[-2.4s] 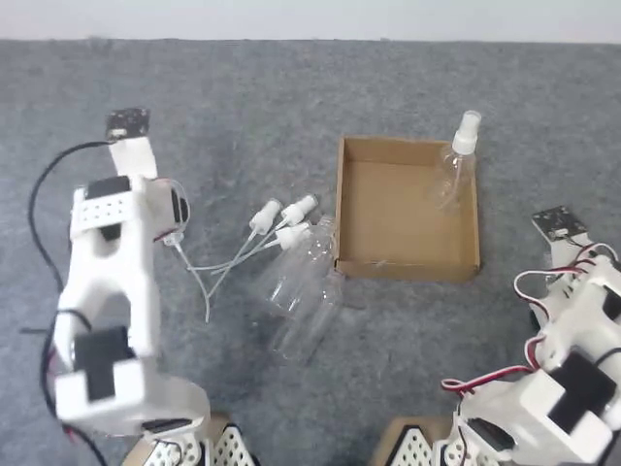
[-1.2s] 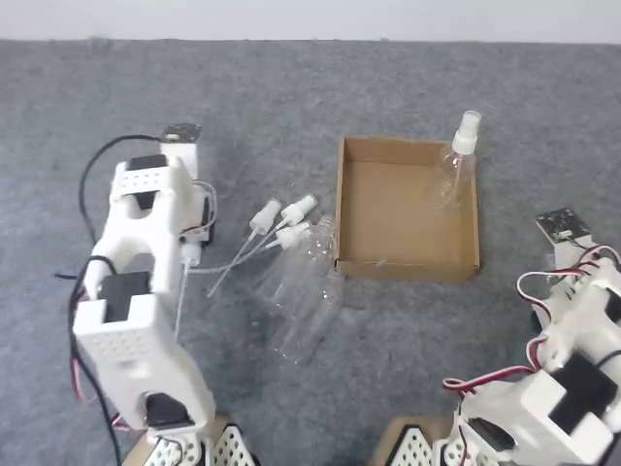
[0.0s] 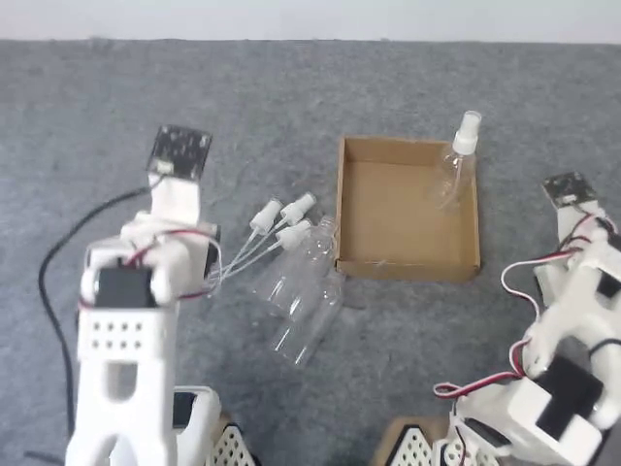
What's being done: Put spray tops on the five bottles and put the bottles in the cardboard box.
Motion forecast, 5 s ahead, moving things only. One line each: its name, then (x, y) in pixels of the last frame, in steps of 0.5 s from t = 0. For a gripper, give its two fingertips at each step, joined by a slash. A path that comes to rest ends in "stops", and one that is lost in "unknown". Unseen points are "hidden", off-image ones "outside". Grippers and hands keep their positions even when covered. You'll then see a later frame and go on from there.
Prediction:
white spray top: hidden hidden hidden hidden (134, 206) (109, 194) (111, 161) (162, 149) (206, 164) (204, 161) (203, 158)
clear plastic bottle: hidden hidden hidden hidden (350, 213) (300, 242) (280, 259) (275, 261) (276, 258) (277, 249) (279, 240)
clear plastic bottle: (305, 278) (305, 278) (305, 278) (305, 278) (305, 278) (305, 278) hidden (295, 286) stops
left gripper: (185, 245)/(205, 247) (187, 240)/(207, 240) (181, 218)/(201, 218) (159, 190)/(183, 189) (121, 176)/(153, 176) (89, 161)/(129, 159) (83, 125)/(123, 116) (134, 112)/(168, 101) (181, 127)/(214, 119) (174, 133)/(209, 124) (168, 139)/(205, 129)
right gripper: (540, 284)/(580, 261) (537, 277)/(578, 258) (546, 252)/(587, 236) (475, 216)/(514, 197) (326, 221)/(366, 194) (267, 255)/(308, 220) (240, 275)/(282, 236) (239, 272)/(277, 231) (239, 268)/(277, 227) (239, 255)/(278, 216) (240, 242)/(279, 205)

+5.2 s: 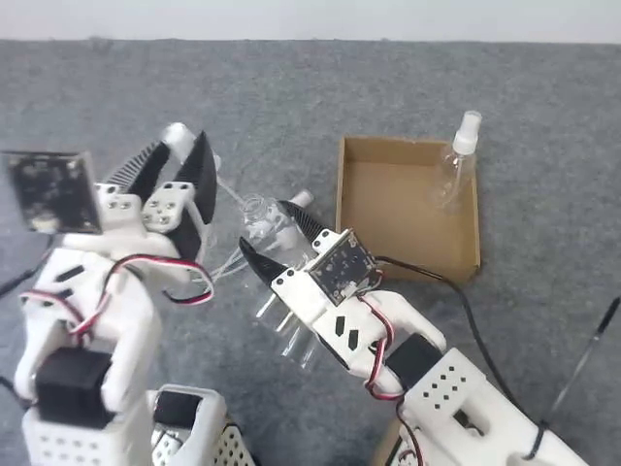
white spray top: (202, 157) (244, 196) (249, 199) (250, 200) (252, 201) (259, 199) (275, 191) (291, 183) (364, 138) (406, 103) (392, 113)
clear plastic bottle: (279, 237) (280, 237) (280, 237) (281, 238) (281, 238) (283, 235) (288, 229) (293, 223) (360, 179) (397, 145) (384, 152)
left gripper: (165, 141)/(203, 131) (215, 145)/(261, 150) (154, 123)/(189, 122) (226, 150)/(256, 157) (196, 169)/(240, 177) (188, 187)/(240, 198) (212, 202)/(264, 218) (236, 217)/(287, 239) (237, 219)/(293, 239) (215, 212)/(223, 213) (215, 212)/(223, 213)
right gripper: (240, 237)/(279, 200) (243, 241)/(279, 200) (240, 237)/(279, 200) (243, 242)/(281, 203) (244, 241)/(283, 204) (248, 236)/(289, 201) (253, 226)/(300, 192) (259, 215)/(311, 183) (325, 164)/(383, 150) (371, 130)/(420, 126) (361, 136)/(408, 133)

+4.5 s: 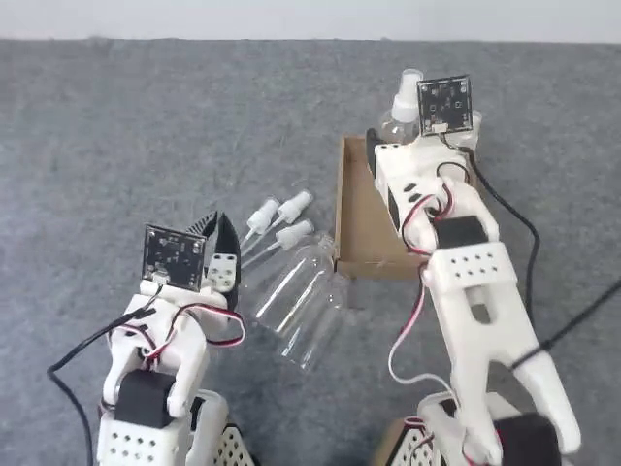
white spray top: (406, 103) (392, 113) (375, 118) (373, 122) (377, 122) hidden hidden hidden (367, 135) stops
clear plastic bottle: (397, 145) (384, 152) (370, 158) (367, 160) (370, 161) (371, 163) (370, 165) hidden (363, 172) stops
right gripper: (371, 130)/(420, 126) (361, 136)/(408, 133) (350, 146)/(392, 139) (348, 148)/(390, 141) (350, 147)/(394, 141) (347, 147)/(396, 140) (345, 141)/(397, 133) (339, 131)/(391, 119) (318, 208)/(365, 185) (304, 301)/(345, 270) (304, 321)/(344, 303)

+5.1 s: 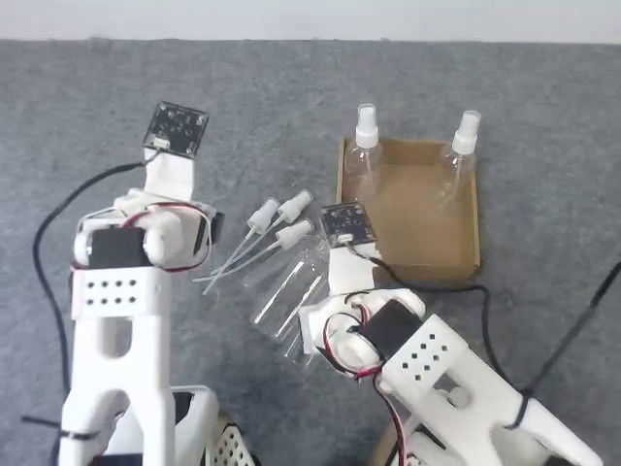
white spray top: (252, 229) (252, 229) (252, 229) (252, 229) (252, 229) (252, 229) (252, 229) (252, 229) (252, 229) (252, 229) (228, 219)
clear plastic bottle: (318, 324) (318, 324) (316, 322) hidden hidden hidden (335, 325) (400, 274) (543, 228) (578, 260) (578, 271)
clear plastic bottle: (292, 291) (292, 291) (288, 290) (285, 299) (287, 304) stops
left gripper: (211, 215)/(220, 216) (208, 198)/(217, 199) (209, 199)/(218, 201) (209, 199)/(218, 201) (209, 199)/(218, 201) (208, 196)/(217, 198) (208, 196)/(217, 198) (219, 196)/(243, 203) (244, 196)/(270, 209) (255, 199)/(278, 210) (232, 190)/(253, 200)
right gripper: (305, 323)/(344, 309) (300, 317)/(340, 313) (296, 312)/(338, 321) (310, 323)/(346, 332) (330, 330)/(367, 327) (332, 344)/(363, 321) (339, 361)/(371, 332) (399, 313)/(435, 283) (535, 264)/(572, 239) (565, 296)/(600, 272) (563, 304)/(598, 280)

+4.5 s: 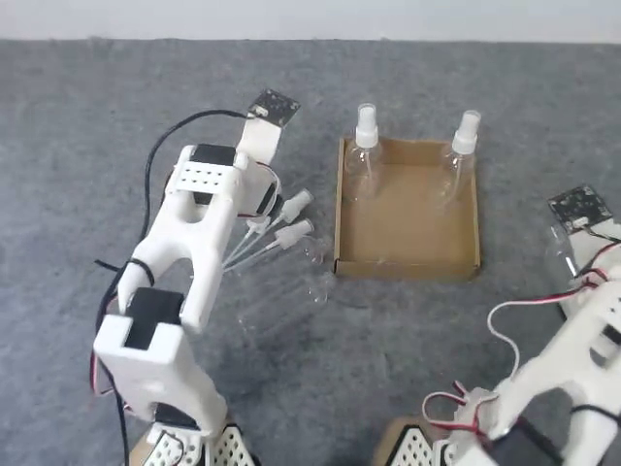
white spray top: (252, 229) (228, 219) (204, 210) hidden hidden hidden hidden hidden hidden hidden hidden
clear plastic bottle: (578, 260) (578, 271) (578, 281) hidden hidden hidden hidden hidden (568, 245) (490, 248) hidden
left gripper: (255, 199)/(278, 210) (232, 190)/(253, 200) (209, 180)/(228, 190) (202, 203)/(220, 211) (199, 232)/(217, 239) (196, 256)/(214, 262) (196, 256)/(214, 262) (196, 256)/(214, 262) (195, 255)/(213, 260) (194, 255)/(213, 259) (169, 198)/(192, 199)
right gripper: (565, 296)/(600, 272) (563, 304)/(598, 280) (561, 311)/(596, 289) (552, 301)/(589, 278) (542, 286)/(580, 262) (532, 273)/(572, 250) (525, 272)/(566, 254) (528, 281)/(569, 262) (537, 269)/(578, 243) (466, 271)/(506, 244) (367, 286)/(404, 255)

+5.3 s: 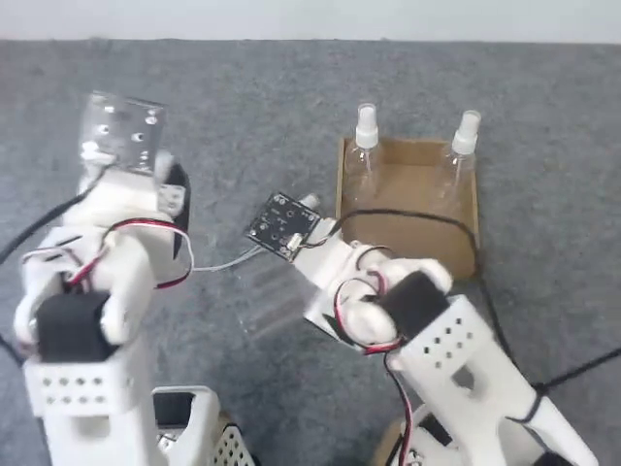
white spray top: (160, 190) (148, 167) (138, 142) (176, 140) (193, 151) (202, 151) (212, 149) (219, 148) (227, 165) (242, 189) (259, 215)
clear plastic bottle: hidden hidden (273, 274) (264, 278) (264, 278) (267, 279) (271, 281) (278, 285) (281, 266) (283, 253) (287, 255)
clear plastic bottle: (286, 305) (286, 305) (280, 300) stops
clear plastic bottle: (280, 269) (280, 269) (277, 259) (275, 254) stops
white spray top: (287, 219) (287, 219) (281, 208) (278, 203) stops
white spray top: (279, 242) (279, 242) (275, 229) (273, 223) stops
left gripper: (153, 163)/(179, 163) (131, 138)/(160, 133) (113, 109)/(144, 98) (157, 105)/(186, 97) (175, 117)/(202, 111) (184, 118)/(212, 112) (193, 115)/(222, 109) (201, 113)/(229, 108) (210, 135)/(236, 130) (224, 163)/(252, 161) (213, 162)/(246, 164)
right gripper: (308, 295)/(343, 262) (277, 286)/(316, 251) (239, 283)/(280, 245) (228, 284)/(271, 245) (228, 283)/(271, 245) (231, 284)/(270, 245) (235, 286)/(269, 245) (241, 291)/(275, 251) (245, 274)/(280, 235) (248, 262)/(283, 224) (249, 259)/(286, 225)

